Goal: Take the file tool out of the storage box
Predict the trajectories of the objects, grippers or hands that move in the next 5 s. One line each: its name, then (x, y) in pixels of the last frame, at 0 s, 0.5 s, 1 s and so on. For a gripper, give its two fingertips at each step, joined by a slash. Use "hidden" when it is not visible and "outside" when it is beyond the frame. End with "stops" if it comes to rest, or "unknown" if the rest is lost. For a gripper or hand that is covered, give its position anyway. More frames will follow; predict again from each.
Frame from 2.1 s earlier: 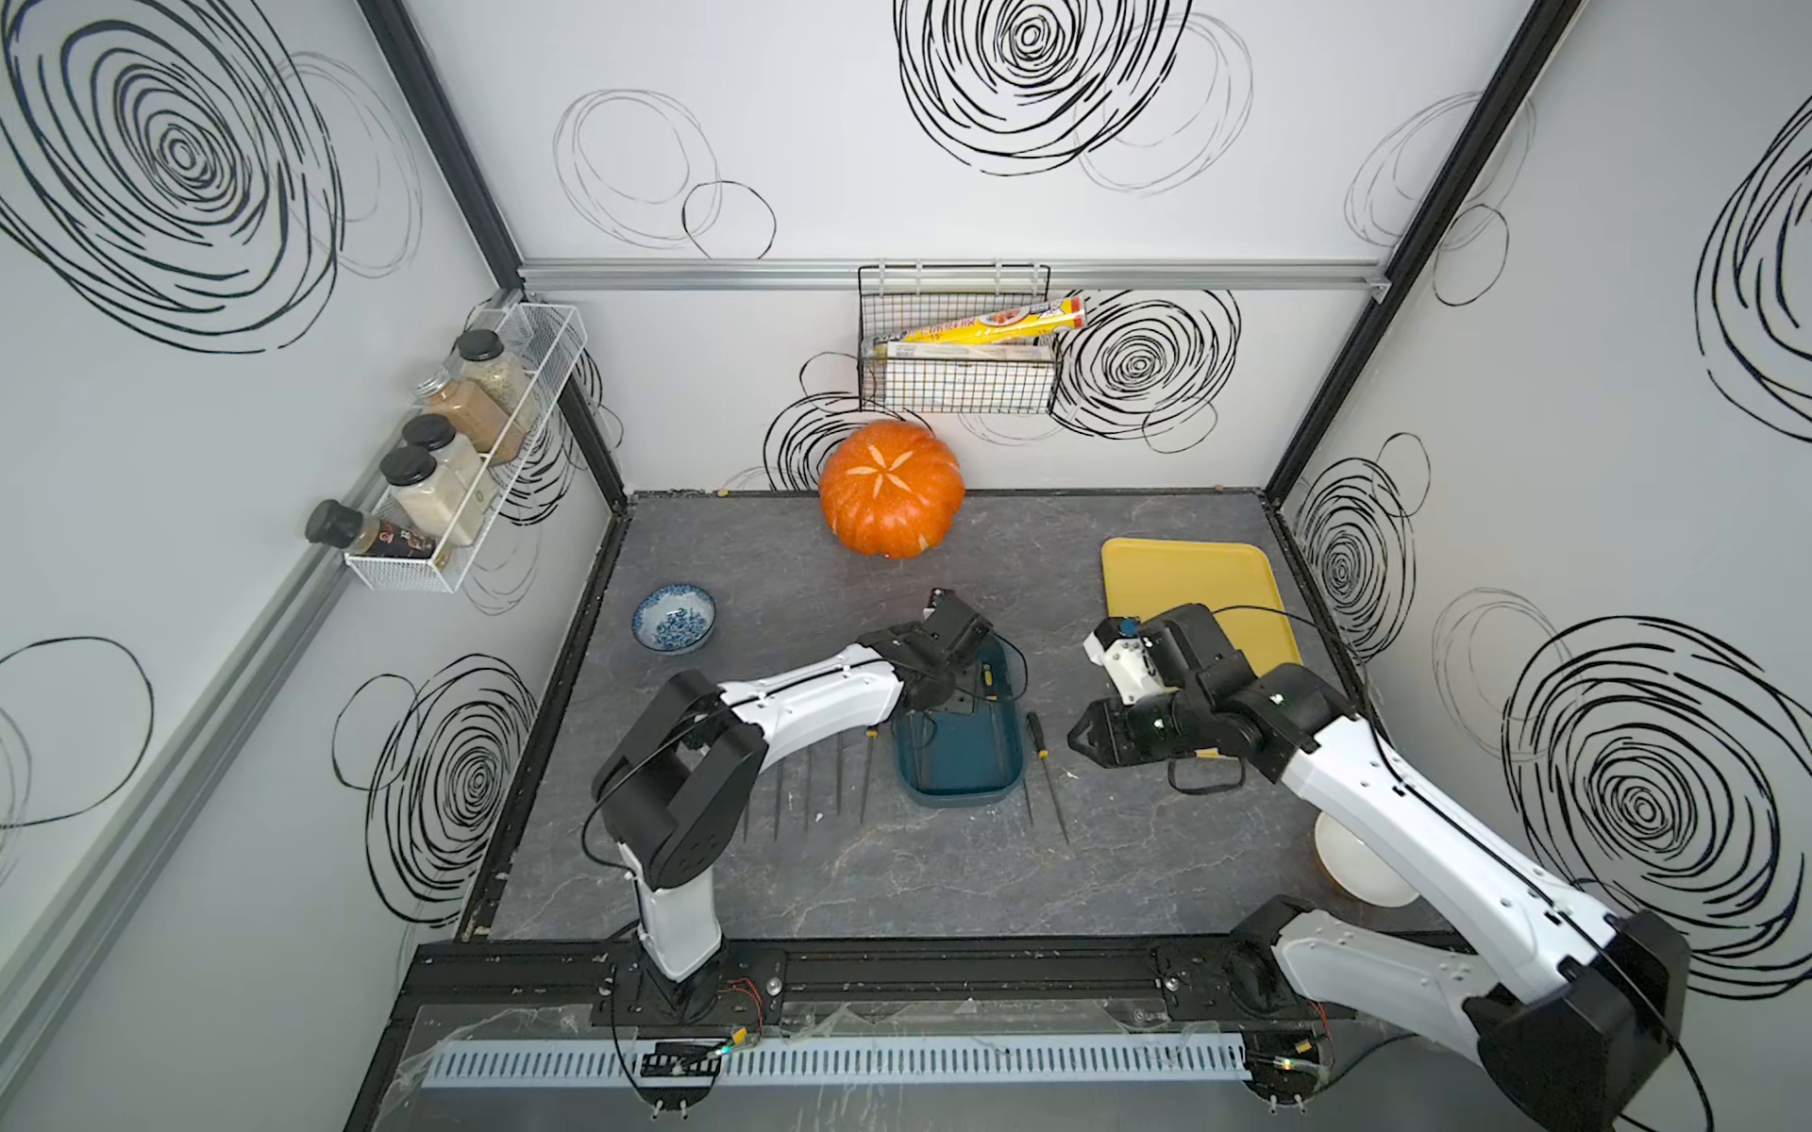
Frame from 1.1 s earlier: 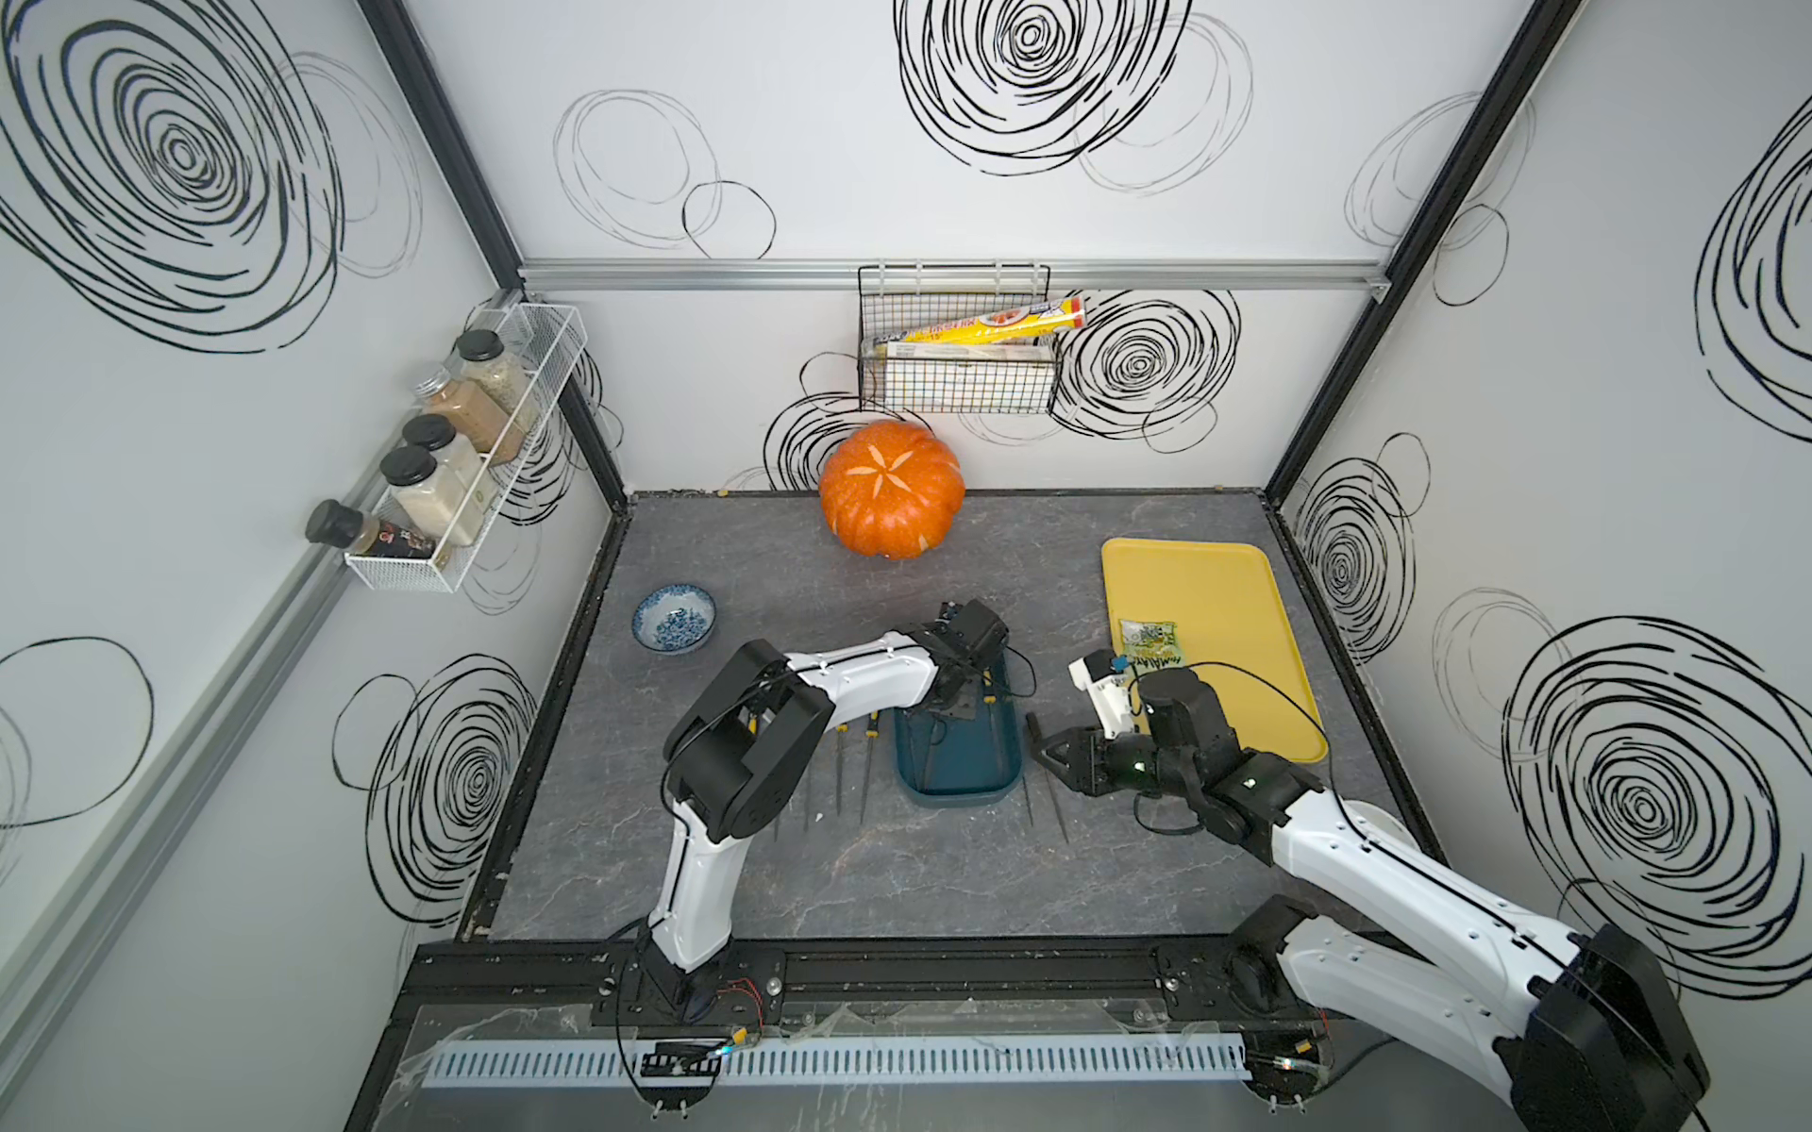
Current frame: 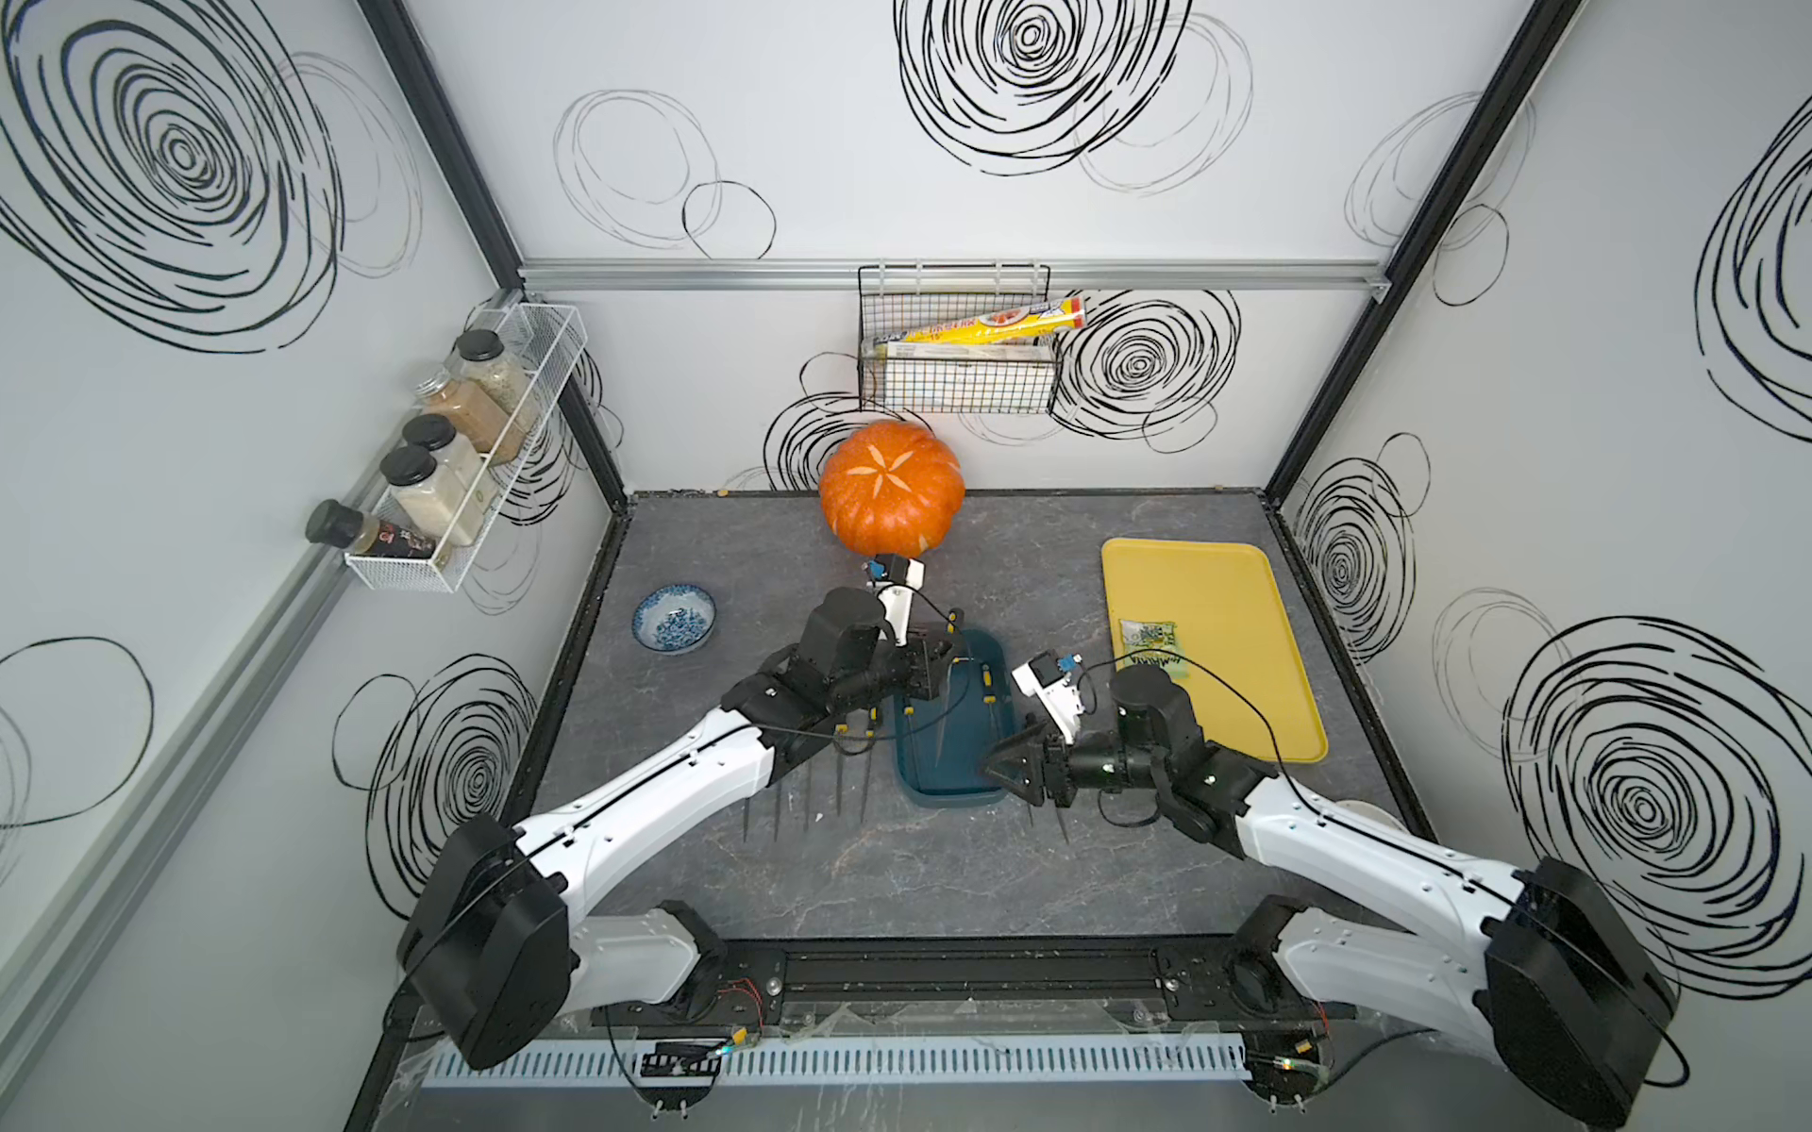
file with black and yellow handle: (948, 679) (951, 684) (954, 685) (1012, 691) (1108, 710) (1084, 751) (1078, 759) stops
robot's left gripper: (949, 640)/(959, 641) (957, 649)/(967, 650) (955, 653)/(965, 655) (908, 648)/(970, 652) (904, 646)/(963, 650) (908, 651)/(967, 655) (908, 651)/(967, 656) (908, 652)/(968, 657) (909, 653)/(968, 658) (910, 678)/(971, 680) (953, 682)/(990, 686)
robot's right gripper: (976, 767)/(988, 754) (936, 744)/(945, 732) (941, 735)/(942, 734) (992, 741)/(993, 741) (1110, 768)/(1113, 768) (1095, 798)/(1097, 798) (1084, 800)/(1086, 799) (1083, 802)/(1085, 802) (1078, 804)/(1088, 801) (1079, 786)/(1095, 782) (1066, 740)/(1083, 737)

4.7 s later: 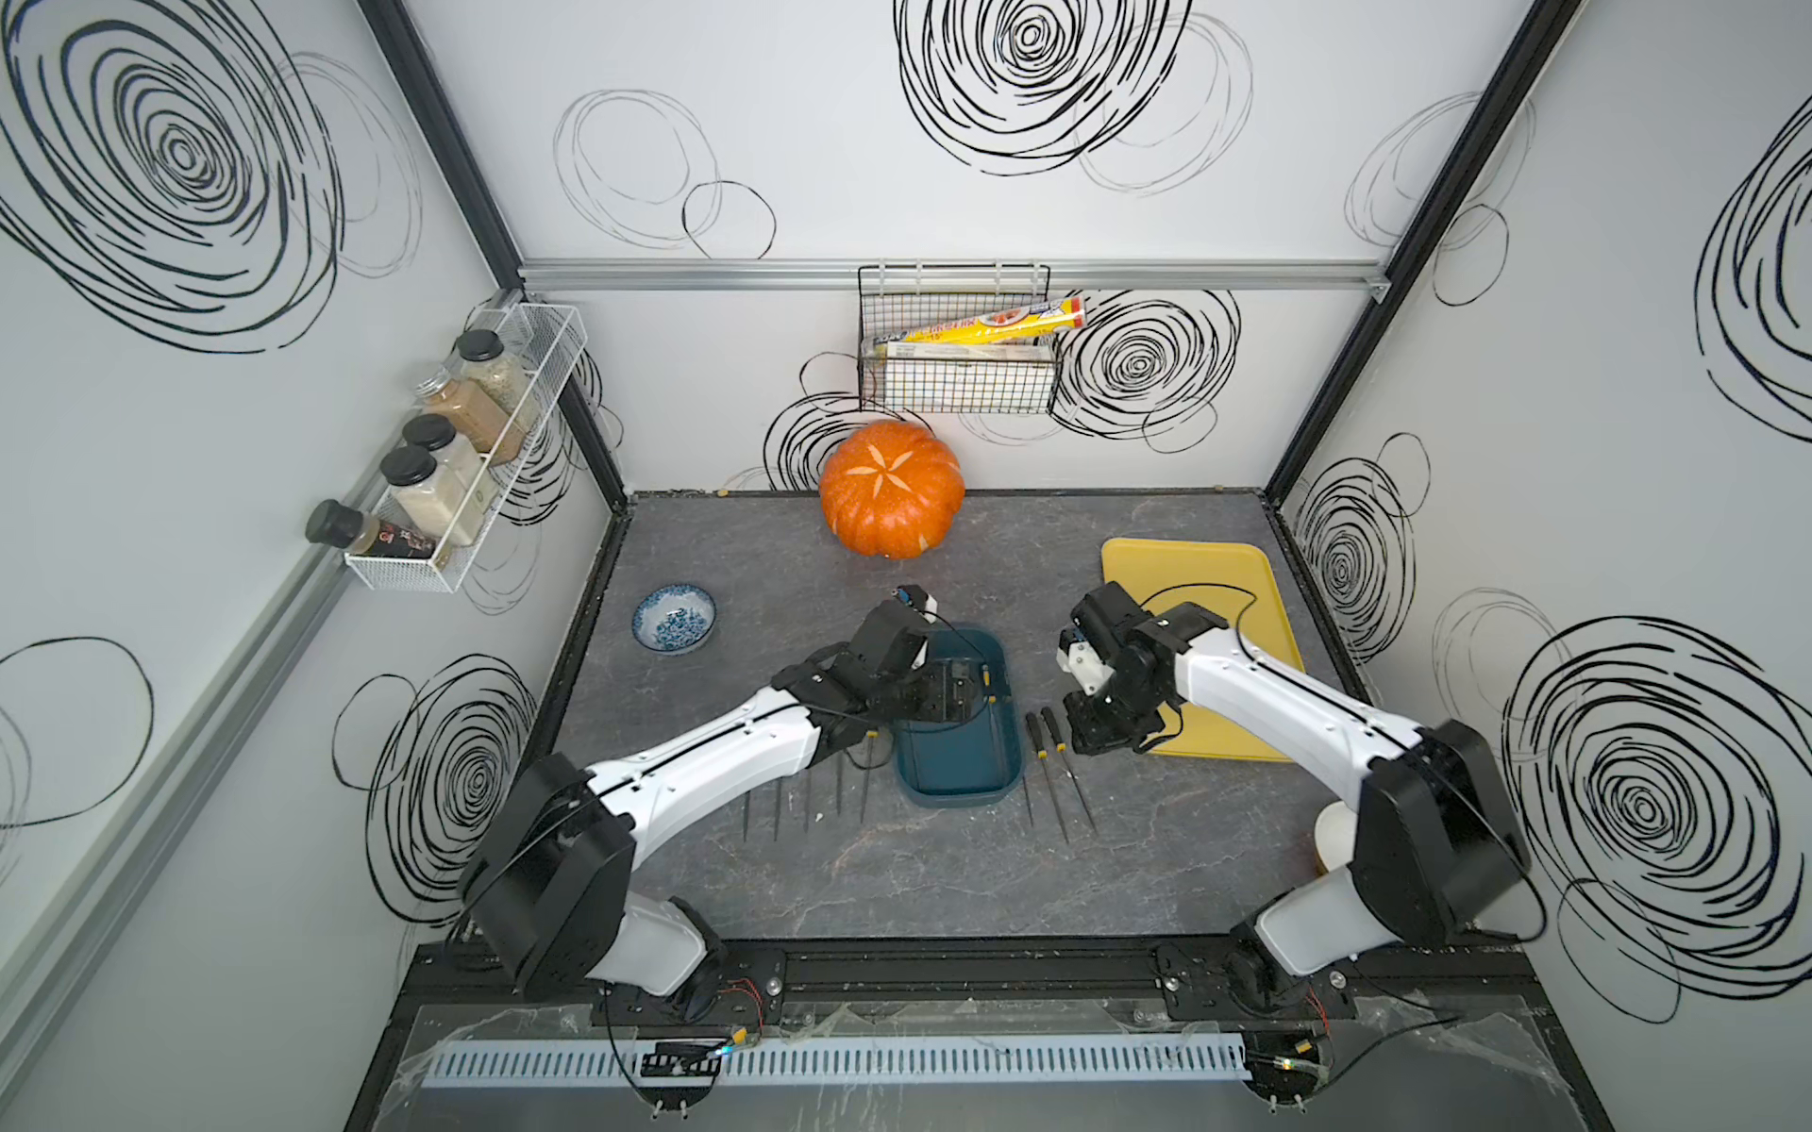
file with black and yellow handle: (994, 719) (994, 719) (994, 719) (988, 714) (979, 707) (960, 690) (950, 685) (948, 691) (1003, 696) (1082, 707) (1108, 744)
robot's left gripper: (919, 681)/(978, 684) (949, 699)/(985, 704) (957, 696)/(996, 703) (959, 689)/(978, 693) (960, 698)/(974, 700) (946, 643)/(960, 645) (943, 663)/(957, 666) (943, 667)/(956, 670) (916, 666)/(981, 678) stops
robot's right gripper: (1075, 749)/(1092, 745) (1059, 748)/(1073, 746) (1042, 747)/(1057, 742) (1040, 746)/(1054, 741) (1040, 754)/(1053, 749) (1021, 755)/(1033, 746) (960, 748)/(970, 738) (948, 743)/(948, 742) (974, 741)/(975, 740) (1100, 753)/(1102, 753) (1122, 796)/(1124, 796)

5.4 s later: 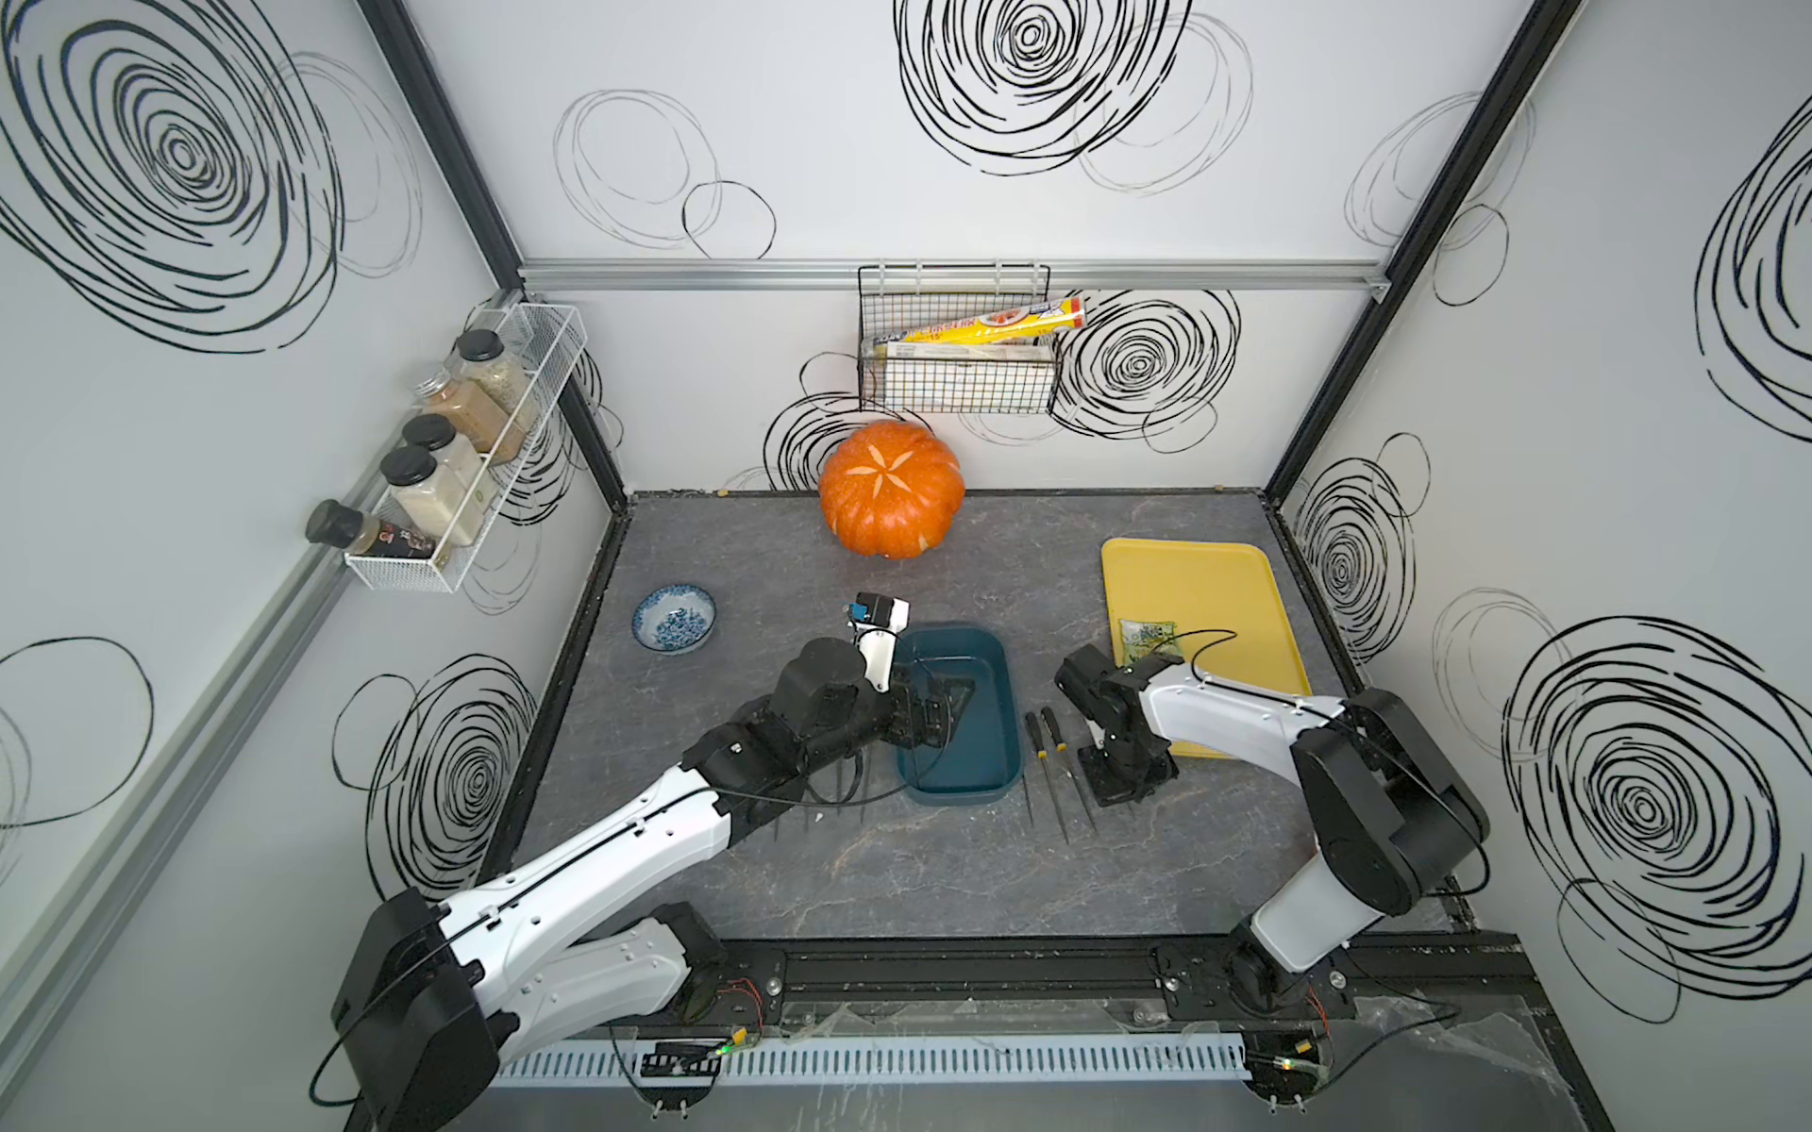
robot's left gripper: (909, 670)/(972, 684) (910, 675)/(974, 689) (914, 683)/(978, 696) (909, 696)/(975, 705) (909, 693)/(962, 701) (897, 709)/(953, 718) (897, 707)/(951, 714) (926, 705)/(957, 710) (946, 699)/(959, 701) (955, 680)/(969, 682) (951, 653)/(964, 654)
robot's right gripper: (1121, 797)/(1123, 796) (1120, 799)/(1122, 798) (1115, 805)/(1123, 802) (1103, 809)/(1121, 802) (1057, 736)/(1081, 729) (1068, 695)/(1092, 687) (1059, 699)/(1077, 691) (1055, 702)/(1073, 693) (1053, 707)/(1071, 699) (1050, 710)/(1067, 701) (1028, 728)/(1042, 717)

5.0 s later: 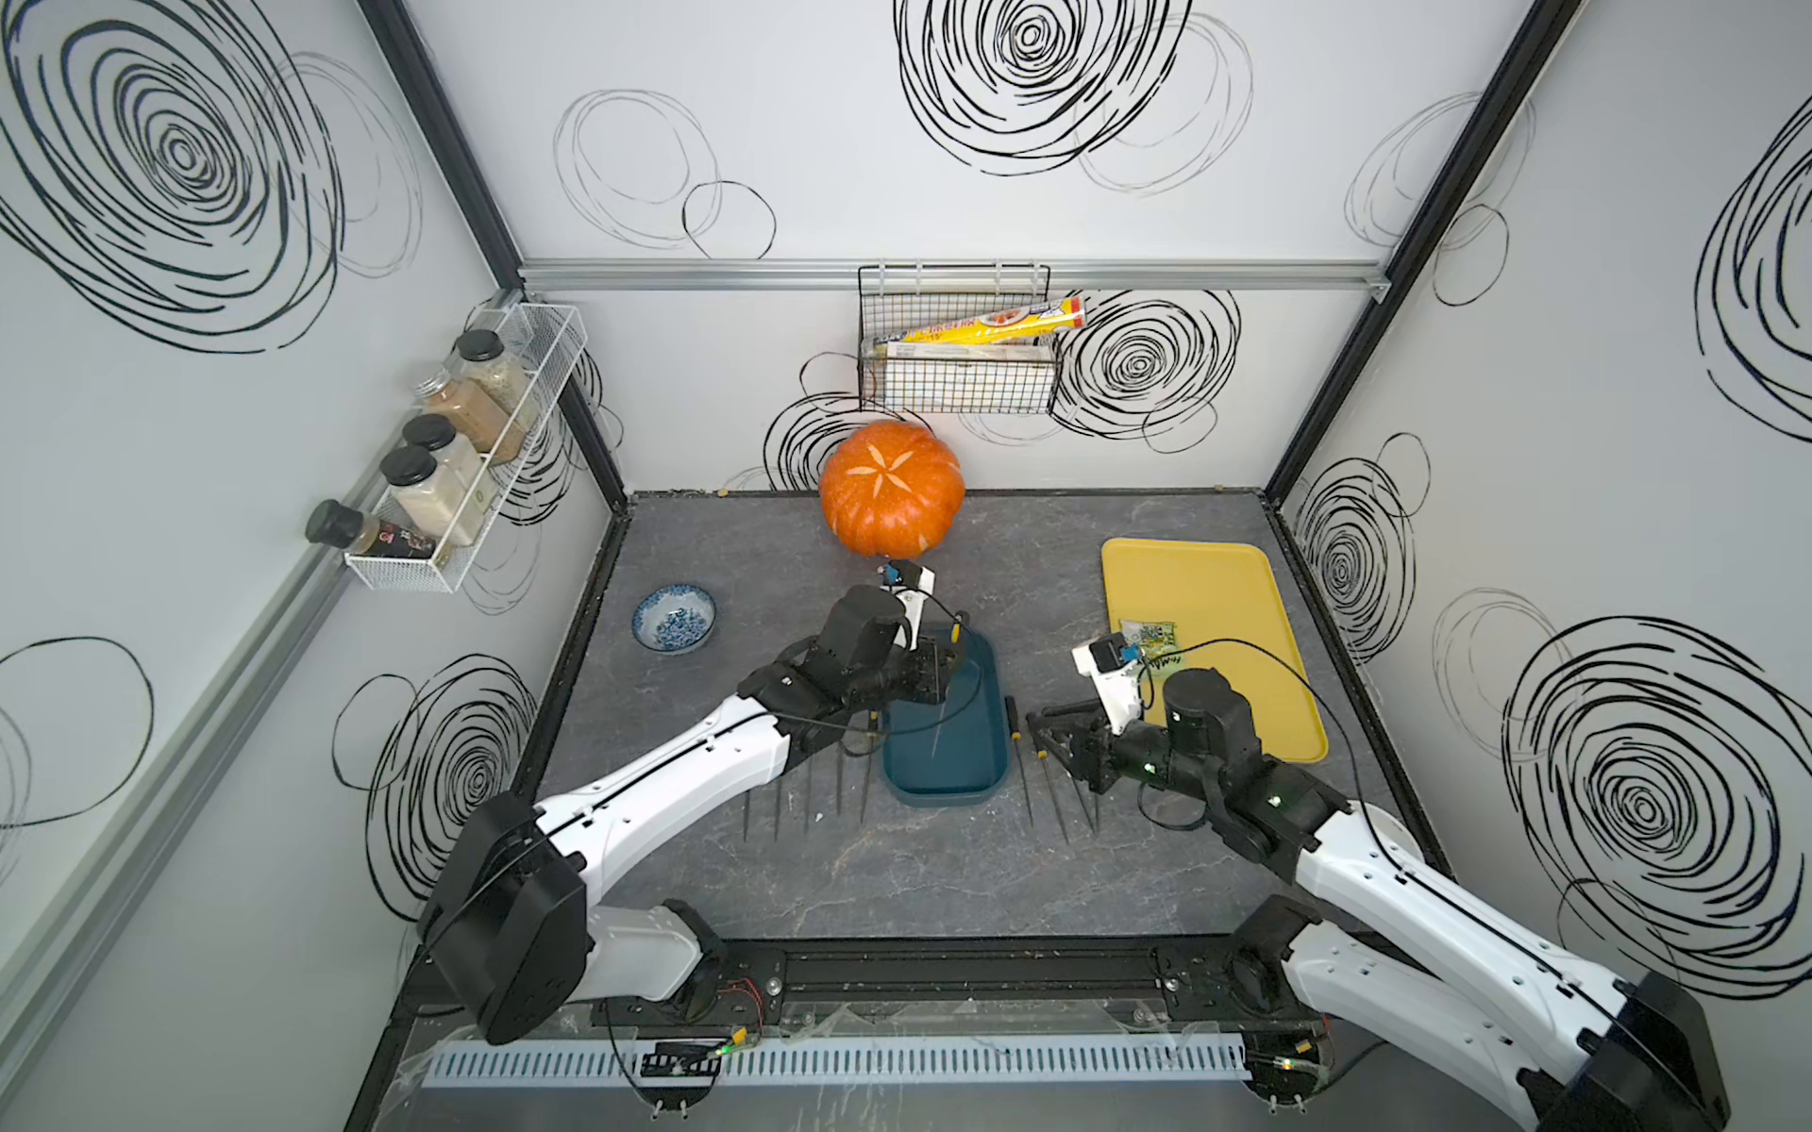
file with black and yellow handle: (946, 685) (954, 693) (953, 701) (951, 698) (956, 696) (1015, 700) (1124, 723) (1132, 762) stops
robot's left gripper: (951, 653)/(964, 654) (959, 664)/(970, 667) (960, 671)/(971, 675) (959, 669)/(969, 673) (951, 667)/(968, 672) (911, 653)/(964, 670) (903, 654)/(954, 672) (911, 663)/(962, 682) stops
robot's right gripper: (1028, 728)/(1042, 717) (978, 766)/(987, 748) (948, 747)/(954, 732) (939, 743)/(941, 737) (938, 738)/(938, 737) (1004, 720)/(1006, 719) (1129, 769)/(1132, 769) (1132, 803)/(1134, 802) stops

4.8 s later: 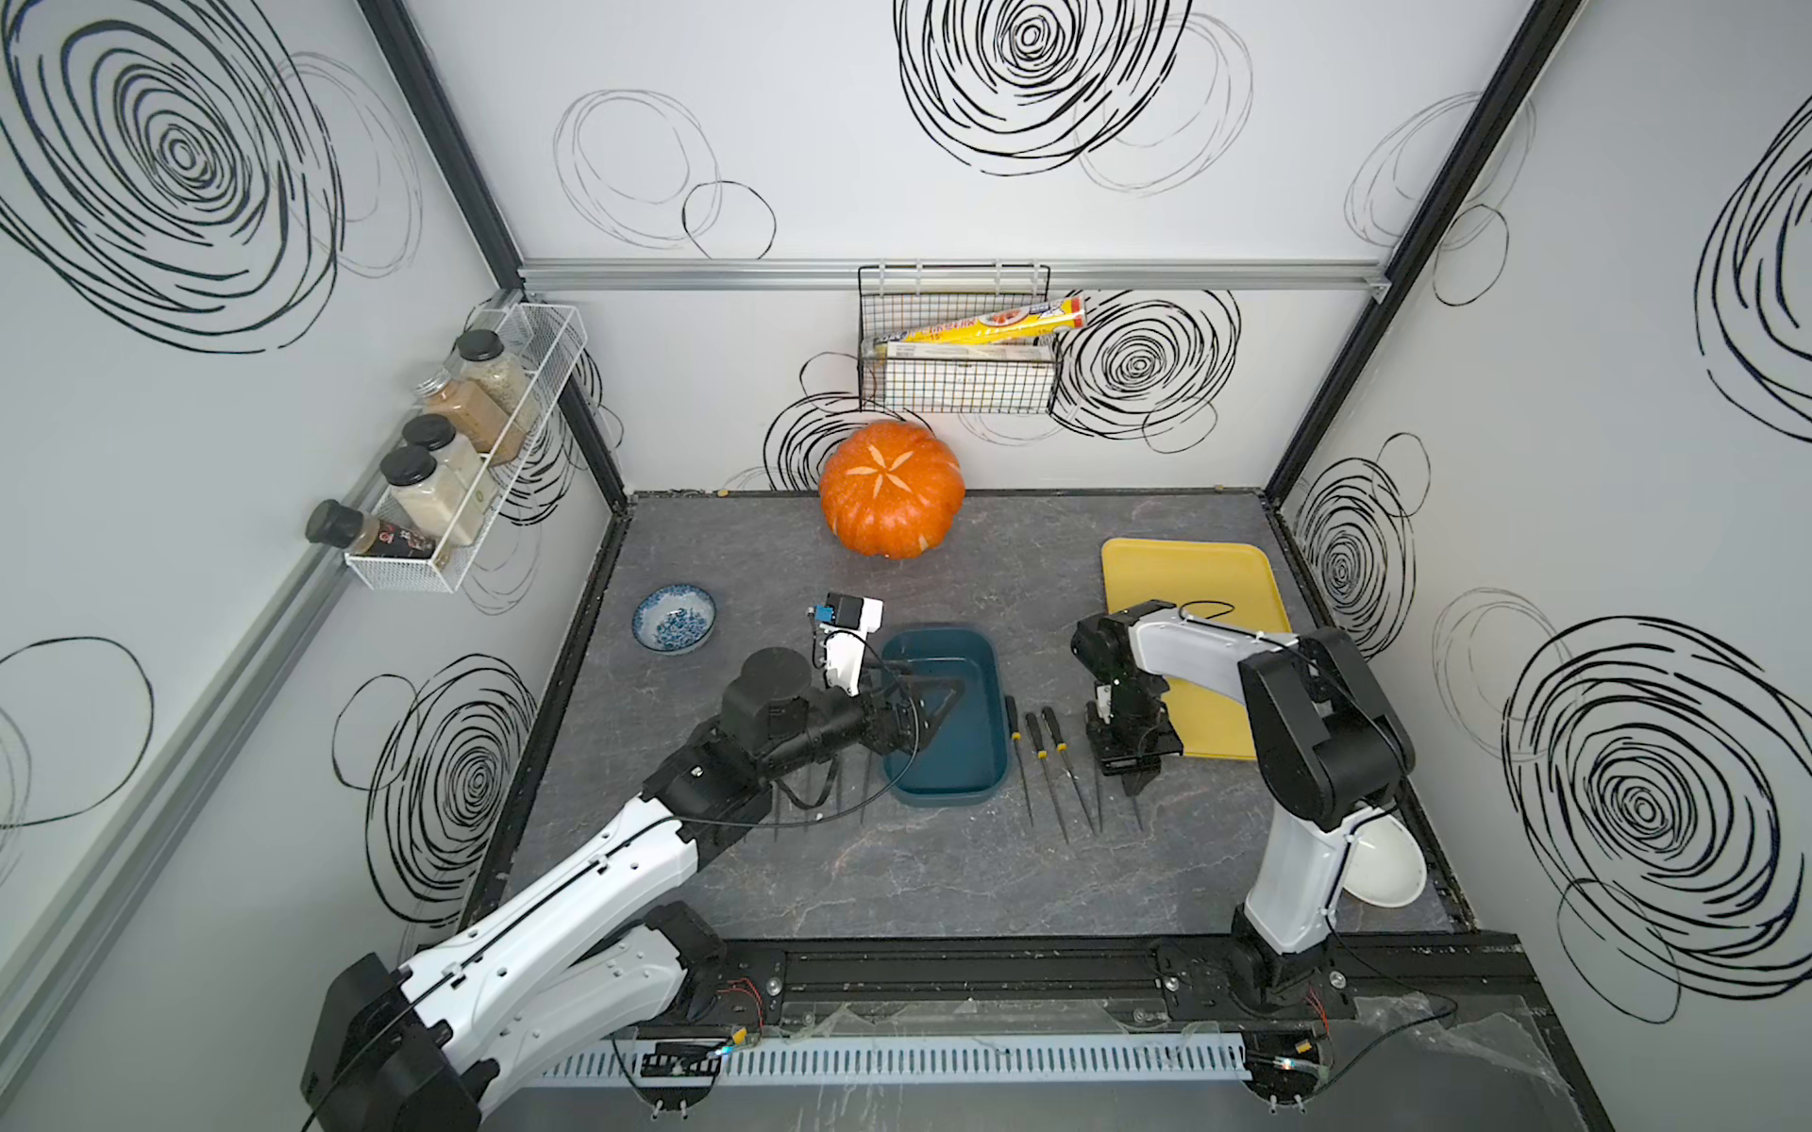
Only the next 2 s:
robot's left gripper: (911, 667)/(961, 684) (910, 667)/(961, 684) (813, 657)/(881, 654) (718, 657)/(794, 650) (670, 671)/(739, 657)
robot's right gripper: (1132, 794)/(1135, 794) (1128, 797)/(1146, 794) (1079, 657)/(1150, 653) (1147, 680)/(1226, 677) (1194, 655)/(1272, 669)

